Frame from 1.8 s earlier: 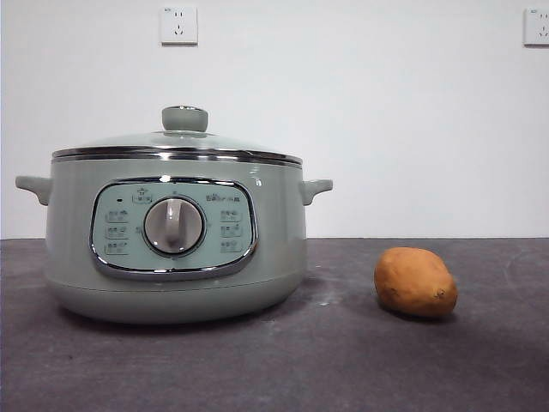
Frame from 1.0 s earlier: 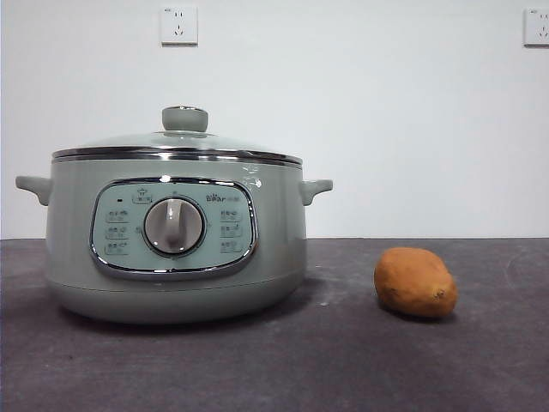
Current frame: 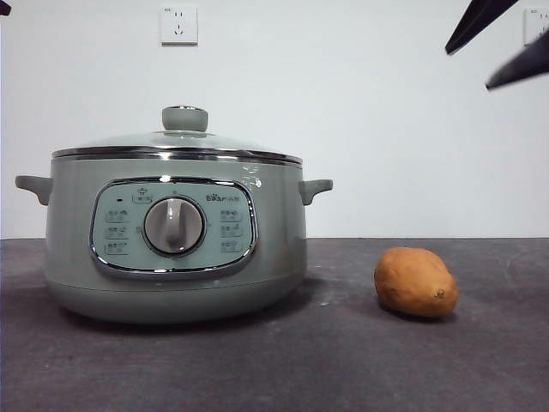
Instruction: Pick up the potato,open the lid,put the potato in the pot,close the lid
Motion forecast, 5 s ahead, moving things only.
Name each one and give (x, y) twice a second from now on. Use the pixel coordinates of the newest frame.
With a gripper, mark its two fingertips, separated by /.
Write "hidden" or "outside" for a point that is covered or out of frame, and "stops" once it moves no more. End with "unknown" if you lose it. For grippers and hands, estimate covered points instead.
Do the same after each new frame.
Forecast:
potato: (415, 282) (415, 282) (425, 272) (476, 177) (531, 90) (540, 92) (500, 72) (358, 66) (202, 125) hidden hidden
glass pot lid: (178, 141) (178, 141) (178, 141) (178, 141) (178, 141) (178, 141) (174, 96) hidden hidden hidden hidden
left gripper: (0, 47)/(9, 12) (0, 48)/(7, 13) (0, 52)/(4, 17) (38, 58)/(61, 19) (128, 81)/(177, 53) (164, 118)/(211, 110) (156, 70)/(204, 71) outside outside outside outside
right gripper: (448, 52)/(487, 88) (395, 206)/(468, 220) (378, 280)/(466, 276) (431, 184)/(510, 175) (491, 95)/(547, 92) (503, 96)/(547, 94) (453, 72)/(544, 74) (318, 60)/(402, 73) (168, 125)/(238, 135) (163, 186)/(237, 194) (160, 230)/(237, 235)

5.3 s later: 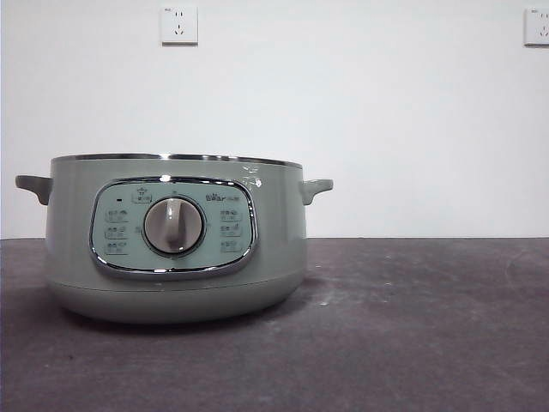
glass pot lid: hidden (139, 65) (168, 114) (179, 131) (184, 140) (184, 141) (177, 140) stops
left gripper: outside (158, 70)/(202, 77) (166, 87)/(211, 93) (170, 112)/(215, 114) (171, 127)/(216, 126) (169, 131)/(216, 130) (150, 98)/(201, 92) outside outside outside outside

